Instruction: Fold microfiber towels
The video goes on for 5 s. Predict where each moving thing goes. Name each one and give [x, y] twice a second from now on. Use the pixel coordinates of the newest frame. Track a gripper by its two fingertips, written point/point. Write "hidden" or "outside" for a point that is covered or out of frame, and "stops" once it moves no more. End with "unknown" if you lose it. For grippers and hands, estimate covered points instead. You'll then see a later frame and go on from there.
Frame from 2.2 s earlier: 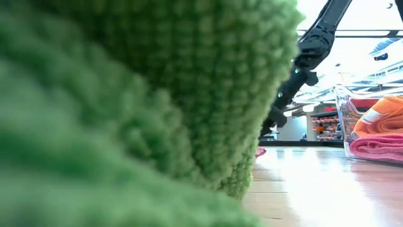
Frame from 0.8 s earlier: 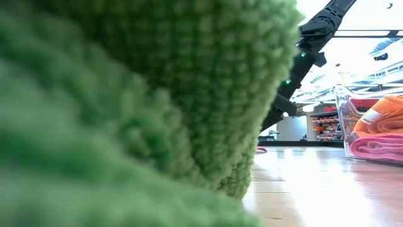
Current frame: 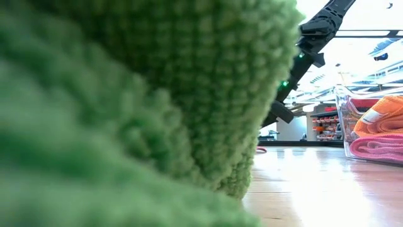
robot's left gripper: [150, 130]/[137, 136] [146, 139]/[133, 149] [144, 142]/[143, 143] [148, 121]/[146, 122] [147, 119]/[145, 120] [147, 119]/[145, 120] [146, 120]/[144, 121] [145, 121]/[144, 122] [152, 120]/[152, 121] [153, 120]/[152, 120] [159, 126]/[159, 126]
robot's right gripper: [245, 134]/[242, 129] [243, 132]/[241, 128] [243, 133]/[239, 128] [234, 134]/[229, 127] [228, 146]/[224, 138] [226, 148]/[223, 142] [225, 148]/[224, 146] [225, 142]/[223, 140] [230, 143]/[230, 142] [232, 134]/[232, 133] [241, 141]/[241, 140]

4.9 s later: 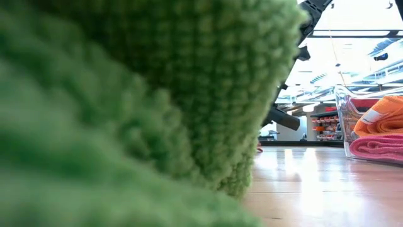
robot's left gripper: [160, 120]/[159, 121] [161, 146]/[159, 148] [150, 124]/[142, 127] [131, 148]/[126, 152] [135, 134]/[131, 135] [133, 125]/[130, 126] [127, 121]/[125, 122] [144, 117]/[142, 117] [157, 117]/[150, 119] [148, 120]/[143, 122] [147, 120]/[143, 122]
robot's right gripper: [241, 140]/[240, 140] [244, 144]/[240, 142] [251, 143]/[242, 138] [231, 133]/[227, 129] [225, 130]/[227, 132] [201, 133]/[205, 134] [209, 154]/[212, 151] [221, 148]/[216, 147] [211, 131]/[205, 131] [212, 139]/[207, 135] [216, 155]/[210, 149]

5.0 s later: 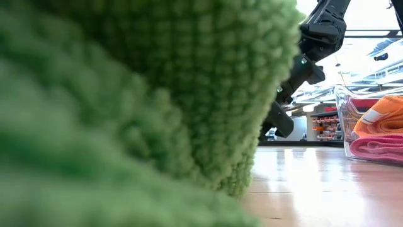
pink microfiber towel: hidden hidden [201, 163] hidden hidden hidden hidden hidden hidden [217, 150] [217, 150]
robot's left gripper: [147, 120]/[143, 122] [149, 119]/[145, 121] [148, 116]/[144, 118] [151, 104]/[148, 105] [150, 103]/[147, 104] [155, 103]/[153, 104] [155, 103]/[154, 104] [155, 103]/[154, 104] [154, 104]/[153, 104] [154, 103]/[152, 103] [182, 101]/[181, 101]
robot's right gripper: [216, 155]/[210, 149] [218, 158]/[218, 157] [221, 141]/[221, 141] [222, 104]/[222, 104] [218, 112]/[218, 112] [219, 128]/[219, 128] [223, 133]/[223, 133] [223, 114]/[223, 114] [228, 133]/[228, 133] [236, 139]/[238, 139] [245, 121]/[252, 122]

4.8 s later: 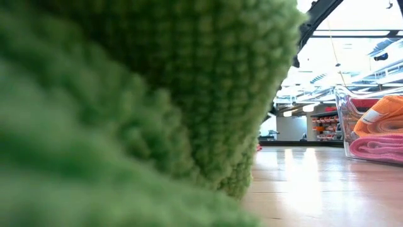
pink microfiber towel: [217, 150] [217, 150] [217, 150] [217, 150] [217, 150] [217, 150] [221, 150] [224, 151] [224, 151] [224, 151] [240, 148]
robot's left gripper: [163, 100]/[162, 100] [199, 117]/[198, 121] [212, 127]/[214, 134] [206, 122]/[209, 128] [201, 131]/[202, 134] [204, 128]/[204, 129] [204, 127]/[203, 127] [193, 132]/[192, 133] [193, 133]/[192, 133] [191, 133]/[191, 133] [189, 133]/[188, 133]
robot's right gripper: [241, 131]/[247, 132] [252, 123]/[257, 124] [249, 120]/[253, 121] [246, 118]/[250, 119] [232, 120]/[236, 121] [243, 134]/[246, 132] [246, 153]/[249, 152] [230, 124]/[230, 124] [244, 138]/[231, 132] [239, 157]/[228, 150] [235, 154]/[234, 153]

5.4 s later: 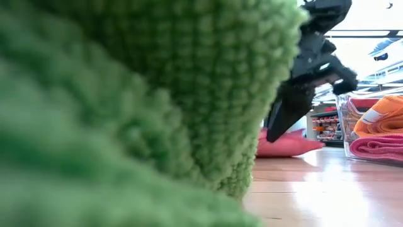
pink microfiber towel: [263, 145] [261, 143] [252, 136] [250, 134] [253, 136] [239, 132] [233, 137] stops
robot's left gripper: [198, 127]/[197, 127] [229, 154]/[230, 154] [231, 154]/[232, 155] [222, 139]/[222, 140] [208, 154]/[209, 155] [211, 151]/[211, 152] [210, 152]/[210, 152] [210, 152]/[210, 152] [204, 117]/[204, 117] [216, 133]/[220, 136] [208, 141]/[212, 145]
robot's right gripper: [267, 141]/[266, 141] [263, 133]/[263, 133] [249, 115]/[248, 115] [247, 118]/[246, 118] [250, 117]/[249, 117] [229, 125]/[228, 125] [220, 148]/[217, 148] [219, 139]/[215, 140] [222, 148]/[216, 148] [221, 147]/[216, 147] [224, 124]/[220, 127]

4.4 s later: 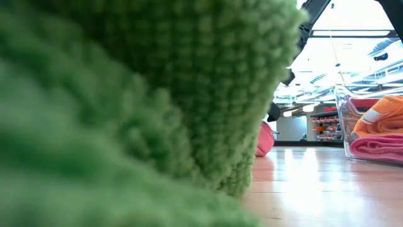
pink microfiber towel: [230, 139] [232, 139] [235, 140] [236, 147] [236, 147] [237, 145] [236, 144] [239, 142] [252, 126] [285, 78] [338, 50]
robot's left gripper: [219, 123]/[222, 127] [209, 141]/[213, 145] [205, 143]/[209, 147] [201, 146]/[204, 151] [201, 146]/[204, 150] [202, 146]/[205, 150] [203, 146]/[205, 149] [203, 145]/[206, 149] [204, 121]/[205, 124] [204, 116]/[204, 118] [205, 116]/[205, 118]
robot's right gripper: [221, 147]/[216, 147] [222, 130]/[217, 132] [228, 120]/[222, 123] [262, 145]/[256, 146] [272, 143]/[268, 144] [233, 107]/[226, 114] [230, 150]/[225, 155] [234, 155]/[234, 156] [247, 129]/[246, 129] [271, 75]/[270, 76] [357, 42]/[355, 44]

